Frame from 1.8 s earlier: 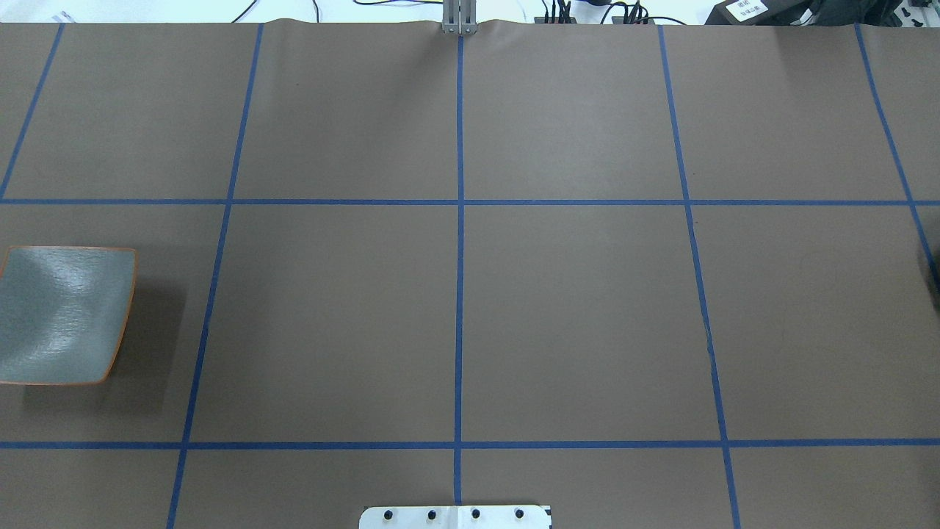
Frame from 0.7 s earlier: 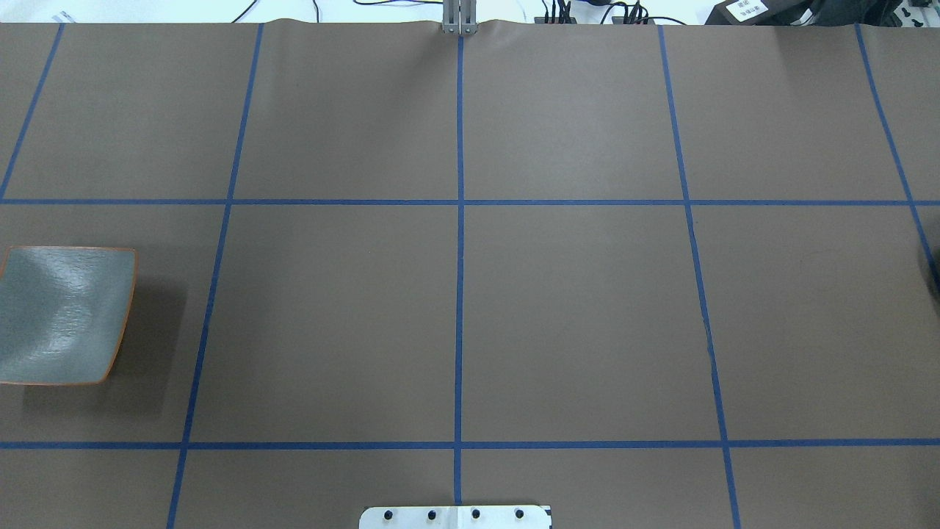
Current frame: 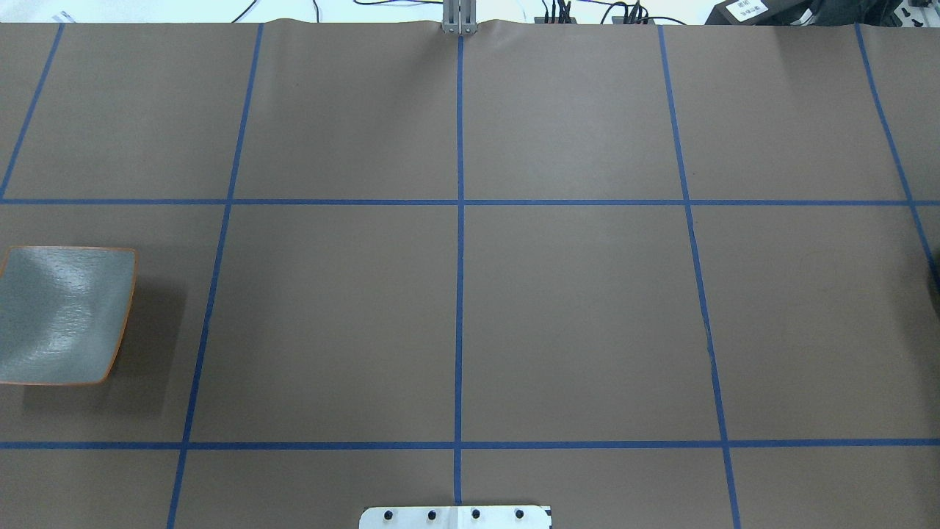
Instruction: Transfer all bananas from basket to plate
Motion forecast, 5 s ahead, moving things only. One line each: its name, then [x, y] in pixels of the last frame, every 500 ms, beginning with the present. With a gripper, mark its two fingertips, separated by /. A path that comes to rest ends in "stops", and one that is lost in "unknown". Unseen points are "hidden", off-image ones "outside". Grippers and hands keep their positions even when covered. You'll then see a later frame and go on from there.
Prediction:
yellow banana: hidden hidden [709, 163] [636, 164] [540, 164] [523, 173] [519, 175] [514, 172] stops
robot's left gripper: outside outside [34, 113]/[88, 103] [198, 126]/[252, 103] [322, 133]/[380, 104] [421, 131]/[478, 99] [449, 133]/[503, 95] [468, 146]/[519, 105] [482, 152]/[532, 111] [489, 151]/[532, 116] [504, 146]/[526, 127]
robot's right gripper: outside [899, 190]/[919, 197] [699, 181]/[719, 189] [574, 179]/[595, 189] [536, 179]/[559, 190] [520, 189]/[544, 199] [516, 191]/[540, 202] [511, 188]/[535, 198] [506, 186]/[531, 196] stops

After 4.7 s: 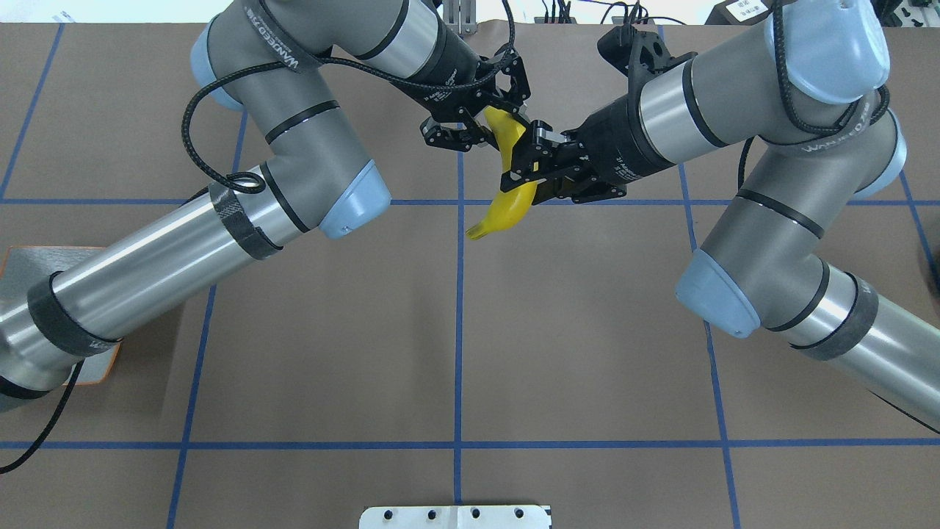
yellow banana: [510, 172] [510, 172] [471, 181] [354, 209] [179, 220] [82, 262] [39, 295] [44, 300] [59, 303] [70, 307] [55, 319]
robot's left gripper: [500, 147]/[528, 124] [504, 147]/[527, 128] [491, 151]/[513, 132] [375, 186]/[395, 169] [182, 187]/[200, 173] [76, 231]/[98, 221] [43, 266]/[66, 258] [38, 276]/[62, 268] [46, 278]/[70, 270] [47, 282]/[78, 272] [26, 277]/[72, 267]
robot's right gripper: [505, 186]/[529, 197] [500, 183]/[532, 198] [516, 179]/[569, 204] [597, 175]/[644, 202] [665, 160]/[709, 190] [688, 161]/[732, 189] [691, 160]/[736, 188] [690, 160]/[735, 188] [689, 159]/[734, 187] [688, 158]/[732, 186] [695, 161]/[740, 189]

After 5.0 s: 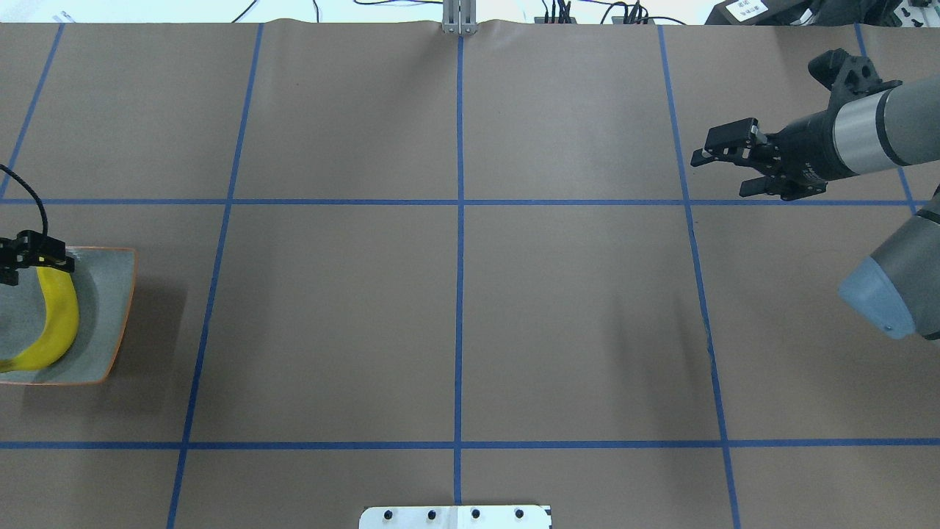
robot's left gripper: [25, 277]/[72, 267] outside/[26, 255] outside/[15, 242] outside/[17, 238] outside/[17, 236] outside/[16, 234] outside/[16, 233] outside/[15, 230] stops
robot's right gripper: [695, 161]/[740, 189] [777, 177]/[825, 194] [923, 217]/outside outside outside outside outside outside outside outside outside

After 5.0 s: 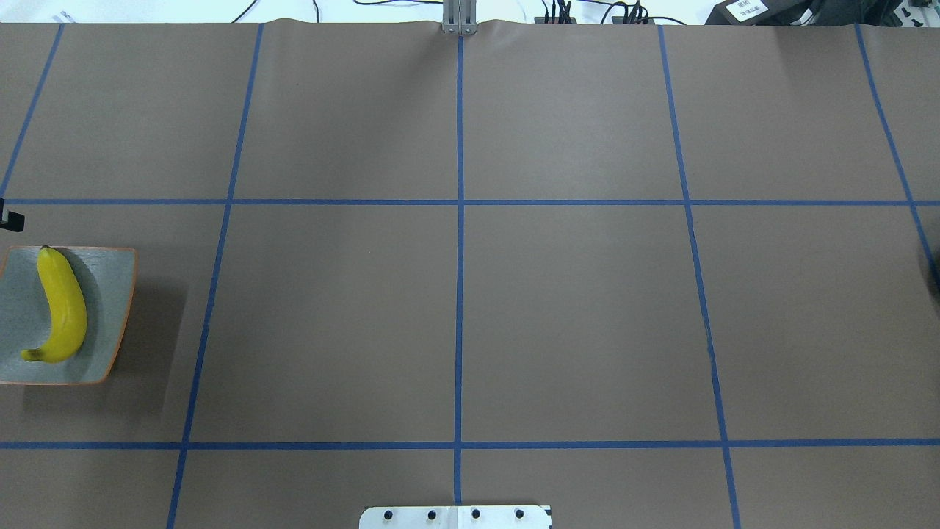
bright yellow banana: hidden hidden hidden hidden hidden [915, 169] [799, 128] [622, 136] [553, 151] [527, 152] [497, 142]
robot's left gripper: outside/[20, 226] outside/[28, 219] outside/[33, 214] outside/[34, 213] outside/[53, 195] [95, 145]/[146, 117] [249, 150]/[298, 116] [326, 142]/[375, 104] [402, 143]/[449, 99] [439, 145]/[484, 96] [447, 146]/[489, 94]
robot's right gripper: outside outside outside outside outside [915, 219]/[937, 230] [783, 168]/[804, 179] [627, 183]/[650, 197] [550, 201]/[574, 216] [499, 203]/[524, 219] [481, 186]/[505, 206]

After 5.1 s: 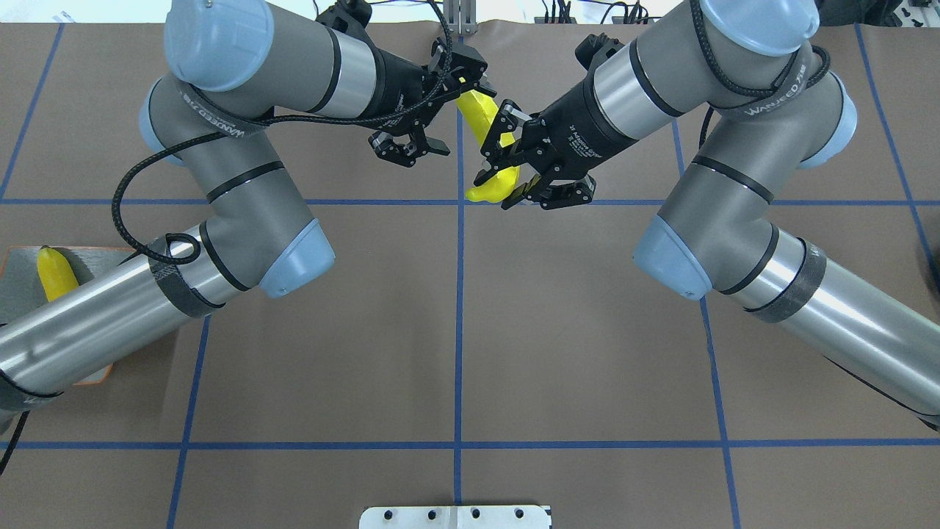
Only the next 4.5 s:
bright yellow banana: [489, 140] [483, 135] [480, 135] [481, 138] [482, 141] [461, 151] [436, 163] [278, 189] [185, 228] [143, 254]
robot's left gripper: [447, 146]/[490, 93] [451, 141]/[493, 88] [452, 141]/[494, 87] [462, 135]/[493, 94] [474, 125]/[493, 99] [474, 125]/[492, 99] [436, 141]/[454, 117] [282, 176]/[298, 155] [162, 220]/[179, 199] [122, 260]/[143, 243]
robot's right gripper: [480, 183]/[503, 203] [472, 177]/[494, 200] [468, 177]/[491, 200] [468, 180]/[490, 204] [466, 182]/[488, 205] [463, 165]/[507, 212] [517, 164]/[561, 217] [587, 156]/[624, 205] [628, 155]/[662, 198] [632, 150]/[667, 190]

